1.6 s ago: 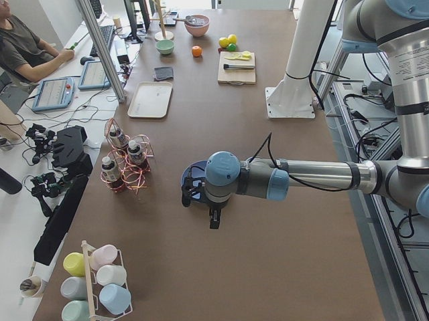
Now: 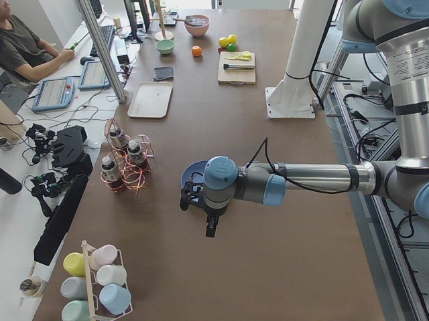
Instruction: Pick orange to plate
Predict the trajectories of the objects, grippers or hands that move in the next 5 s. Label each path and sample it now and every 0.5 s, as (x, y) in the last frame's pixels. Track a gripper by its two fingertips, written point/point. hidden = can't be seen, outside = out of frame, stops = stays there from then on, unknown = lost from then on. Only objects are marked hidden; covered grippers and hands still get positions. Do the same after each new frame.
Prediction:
blue plate: (205, 182) (205, 182) (205, 182) (205, 182) (205, 182) (205, 182) (205, 181) (206, 179) (206, 169) (202, 145) (200, 122)
left gripper (near arm): (210, 237)/(210, 234) (208, 234)/(209, 231) (206, 232)/(207, 229) (204, 229)/(205, 226) (202, 227)/(203, 224) (195, 219)/(196, 216) (192, 212)/(192, 209) (193, 207)/(194, 205) (195, 195)/(195, 193) (197, 170)/(198, 168) (200, 145)/(201, 142)
right gripper (far arm): outside outside outside outside outside outside outside outside (215, 13)/(215, 11) (209, 18)/(209, 16) (204, 24)/(204, 21)

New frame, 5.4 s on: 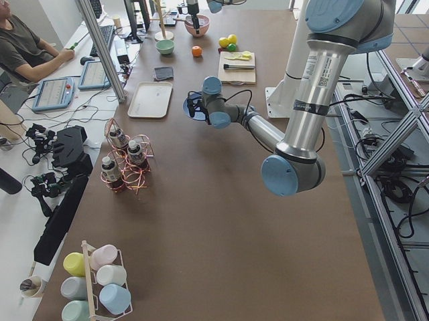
blue plate: (202, 107) (210, 103) (216, 99) stops
orange: (196, 51) (196, 51) (196, 51) (196, 51) (200, 58) (216, 80) (218, 87) (217, 93) (217, 95) stops
left gripper (near arm): (209, 125)/(209, 123) (216, 120)/(216, 118) (223, 114)/(223, 112) (222, 113)/(222, 111) (218, 117)/(218, 114) (207, 130)/(207, 128) (204, 134)/(204, 132) (201, 137)/(202, 135) (197, 143)/(197, 141) (191, 150)/(192, 147) (185, 160)/(186, 157)
right gripper (far arm): (197, 34)/(198, 31) (197, 44)/(197, 40) (196, 54)/(197, 49) (196, 54)/(196, 49) (200, 61)/(200, 56) (216, 82)/(216, 76) (217, 89)/(217, 84) (217, 95)/(217, 90) (213, 84)/(213, 79) (208, 63)/(208, 59) (204, 41)/(204, 38)

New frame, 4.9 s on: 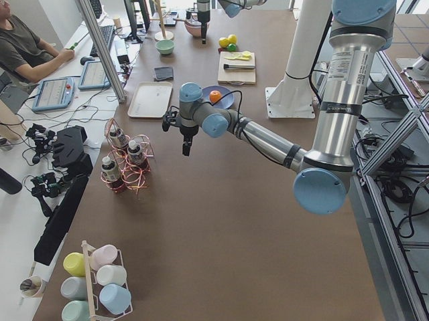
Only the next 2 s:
left gripper (near arm): (186, 156)/(186, 153) (179, 197)/(180, 193) (179, 208)/(180, 204) (181, 214)/(181, 211) (182, 220)/(182, 217)
right gripper (far arm): (204, 44)/(204, 41) (211, 14)/(211, 12) outside outside outside

